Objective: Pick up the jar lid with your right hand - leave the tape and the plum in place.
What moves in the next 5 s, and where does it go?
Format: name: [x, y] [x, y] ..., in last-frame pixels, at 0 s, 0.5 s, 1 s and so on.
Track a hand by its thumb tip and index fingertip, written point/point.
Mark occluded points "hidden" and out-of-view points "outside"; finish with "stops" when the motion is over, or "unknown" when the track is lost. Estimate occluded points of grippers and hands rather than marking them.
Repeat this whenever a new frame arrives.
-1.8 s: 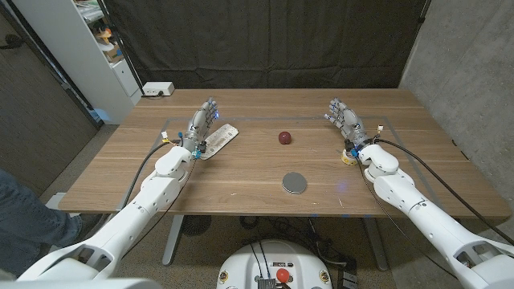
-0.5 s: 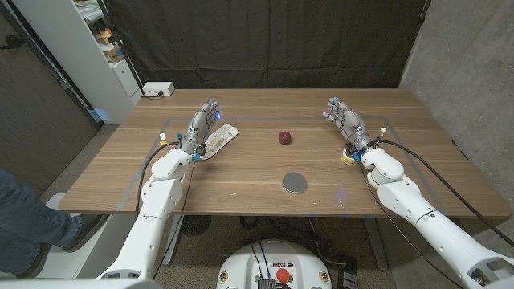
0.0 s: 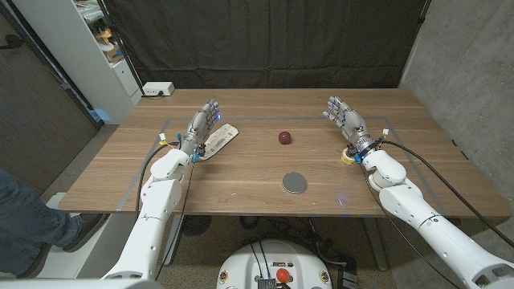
right robot hand: [324, 113]/[334, 97] [321, 112]/[329, 97] [321, 111]/[328, 96] [320, 112]/[328, 97] [319, 112]/[326, 96] [318, 112]/[324, 96] [317, 111]/[322, 96] [316, 111]/[321, 96] [314, 112]/[319, 97] [312, 113]/[316, 98] [310, 114]/[312, 99]

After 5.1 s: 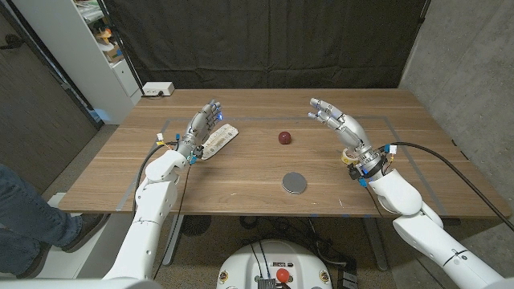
right robot hand: [309, 114]/[312, 100] [307, 114]/[308, 100] [305, 113]/[304, 101] [303, 120]/[301, 104] [302, 128]/[298, 108] [299, 134]/[295, 112] [294, 139]/[290, 115] [289, 143]/[286, 119] [285, 147]/[282, 122] [282, 153]/[278, 128] [280, 157]/[275, 132]

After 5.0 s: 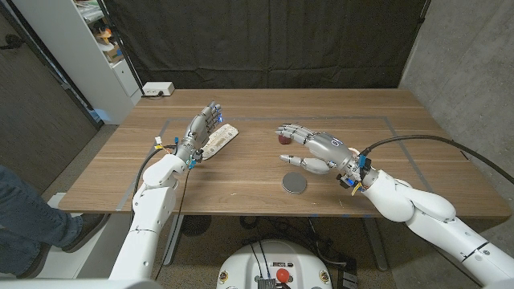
right robot hand: [280, 157]/[275, 132] [279, 161]/[272, 136] [280, 165]/[271, 138] [281, 169]/[270, 141] [281, 172]/[269, 144] [282, 176]/[268, 148] [283, 179]/[268, 151] [286, 182]/[269, 155] [288, 185]/[271, 159] [289, 189]/[271, 162] [289, 190]/[271, 164]

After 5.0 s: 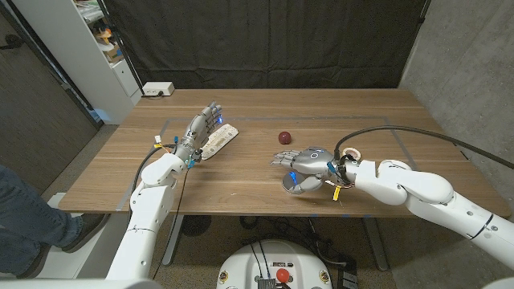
right robot hand: [289, 190]/[271, 164] [291, 192]/[272, 165] [292, 195]/[273, 170] [293, 197]/[274, 173] [293, 197]/[275, 175] [293, 197]/[276, 176] [293, 196]/[278, 177] [292, 195]/[279, 181] stops

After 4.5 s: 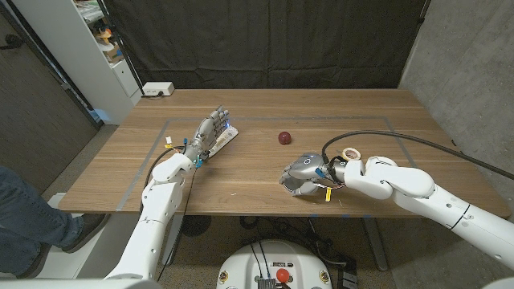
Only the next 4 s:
round gray jar lid: [296, 181] [297, 180] [298, 179] [300, 178] [300, 173] [301, 167] [301, 161] [301, 154] [301, 146]
right robot hand: [292, 193]/[280, 182] [294, 193]/[282, 181] [295, 192]/[284, 180] [296, 191]/[285, 179] [298, 186]/[286, 173] [299, 181]/[286, 167] [300, 176]/[286, 161] [298, 169]/[285, 155] [300, 161]/[285, 147]

